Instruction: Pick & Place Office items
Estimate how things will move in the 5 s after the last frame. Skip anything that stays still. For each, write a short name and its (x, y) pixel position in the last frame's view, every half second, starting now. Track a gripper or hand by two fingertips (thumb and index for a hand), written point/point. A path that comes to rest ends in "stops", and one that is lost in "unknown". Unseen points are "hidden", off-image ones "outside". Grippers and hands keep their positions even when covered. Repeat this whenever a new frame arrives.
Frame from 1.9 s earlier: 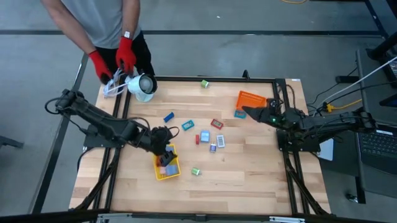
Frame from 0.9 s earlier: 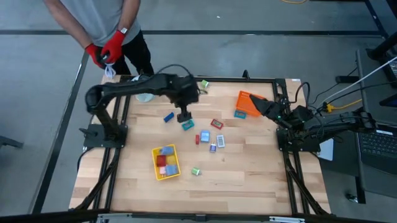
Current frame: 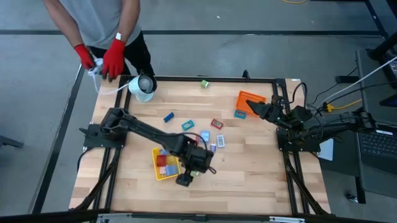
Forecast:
small green bottle: (196, 172) hidden hidden hidden hidden hidden hidden hidden (173, 162) stops
bundled white power cord: (97, 69) (85, 75) (88, 78) (89, 79) (89, 79) (103, 83) (116, 87) (117, 86) (112, 75) (109, 73) (109, 72)
red-gloved hand on the left: (94, 62)/(91, 70) (88, 63)/(84, 72) (94, 69)/(91, 81) (98, 71)/(93, 84) (99, 72)/(95, 84) (106, 77)/(102, 87) (112, 82)/(110, 90) (115, 78)/(112, 90) (111, 70)/(113, 81) (109, 74)/(111, 82) (109, 73)/(110, 83)
red-gloved hand on the right: (104, 71)/(105, 79) (104, 74)/(107, 84) (108, 74)/(107, 84) (114, 77)/(114, 86) (115, 76)/(115, 86) (114, 76)/(116, 84) (114, 76)/(117, 83) (117, 75)/(120, 82) (123, 70)/(125, 79) stops
robot's left gripper: (197, 167)/(192, 180) (197, 162)/(195, 174) (197, 164)/(196, 169) (202, 158)/(202, 163) (185, 151)/(185, 157) (172, 158)/(173, 164) (173, 159)/(174, 164) (175, 156)/(177, 165) (191, 135)/(193, 145) (196, 85)/(198, 97) (206, 76)/(205, 87)

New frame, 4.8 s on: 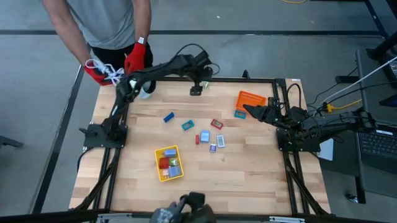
small green bottle: (205, 84) (205, 84) (205, 84) (205, 85) (205, 85) (206, 86) (206, 87) (208, 84) (208, 85) (203, 100) (196, 122)
bundled white power cord: (107, 71) (115, 73) (127, 69) stops
red-gloved hand on the left: (107, 76)/(109, 84) (115, 68)/(113, 81) (117, 65)/(114, 75) (108, 63)/(109, 72) (71, 52)/(69, 61) (25, 37)/(20, 46) outside outside outside outside outside
red-gloved hand on the right: (125, 69)/(127, 77) (121, 70)/(124, 80) (117, 74)/(117, 83) (115, 74)/(117, 84) (75, 42)/(80, 51) (22, 37)/(23, 48) outside outside outside outside outside
robot's left gripper: (203, 77)/(202, 89) (203, 78)/(202, 88) (207, 78)/(205, 88) (203, 83)/(202, 90) (205, 84)/(204, 90) (206, 84)/(206, 91) (205, 87)/(205, 91) (207, 83)/(207, 87) (204, 86)/(205, 90) (211, 84)/(211, 89) (194, 125)/(194, 131)

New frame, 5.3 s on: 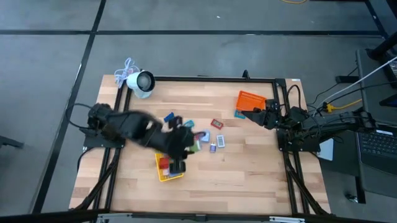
small green bottle: hidden hidden (174, 162) (170, 153) hidden hidden hidden hidden hidden hidden hidden
small green bottle: (195, 146) (180, 157) (172, 168) (167, 157) (168, 152) stops
yellow basket: (169, 163) (169, 163) (169, 163) (166, 154) stops
robot's left gripper: (192, 144)/(193, 152) (178, 155)/(183, 160) (168, 169)/(173, 173) (166, 157)/(170, 160) (164, 153)/(172, 159) (175, 152)/(180, 161) (183, 120)/(186, 129) (201, 112)/(200, 121) (207, 126)/(204, 136) (209, 131)/(208, 143) (205, 130)/(204, 142)

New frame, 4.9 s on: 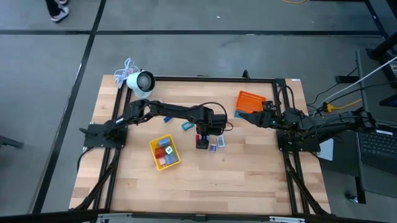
light blue box: (205, 136) (204, 136) (204, 137) (203, 138) hidden hidden hidden hidden hidden hidden (165, 142)
robot's left gripper: (206, 131)/(205, 143) (209, 126)/(209, 138) (209, 126)/(209, 138) (205, 137)/(204, 149) (205, 136)/(204, 146) (213, 123)/(213, 133) (210, 108)/(212, 119) (203, 118)/(207, 131) (188, 143)/(194, 154) (177, 158)/(186, 166) (164, 150)/(173, 156)

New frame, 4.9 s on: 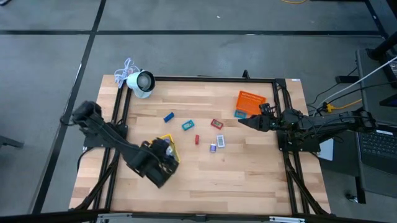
robot's left gripper: (164, 150)/(174, 156) (161, 143)/(170, 148) (159, 145)/(168, 151) (159, 144)/(169, 151) (163, 140)/(172, 149) (194, 131)/(202, 143) (205, 140)/(214, 147) (209, 140)/(219, 147) (212, 144)/(222, 150) (212, 146)/(222, 152) (210, 148)/(220, 154)
robot's right gripper: (240, 121)/(238, 121) (240, 121)/(238, 121) (240, 121)/(238, 120) (240, 120)/(238, 119) (241, 119)/(238, 118) (242, 115)/(239, 115) (241, 116)/(239, 116) (241, 119)/(239, 118) (244, 113)/(241, 112) (257, 116)/(251, 114) (257, 116)/(251, 114)

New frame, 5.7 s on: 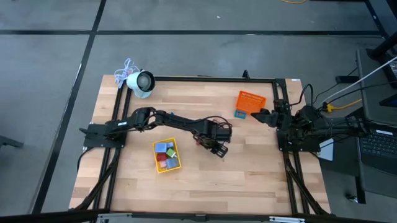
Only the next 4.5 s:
small purple bottle: hidden hidden hidden (226, 147) (206, 148) (186, 150) (170, 152) hidden hidden hidden
robot's left gripper: (211, 148)/(215, 150) (226, 142)/(230, 145) (230, 144)/(233, 149) (223, 149)/(227, 154) (201, 161)/(205, 165) (171, 165)/(176, 168) (165, 158)/(169, 160) (167, 159)/(170, 162) (163, 159)/(169, 164) (187, 136)/(192, 141)
robot's right gripper: (256, 116)/(251, 114) (256, 115)/(251, 113) (256, 115)/(251, 113) (256, 116)/(251, 114) (255, 116)/(250, 115) (254, 117)/(250, 115) (253, 117)/(249, 115) (253, 117)/(249, 115) (253, 118)/(249, 116) (256, 107)/(250, 105)

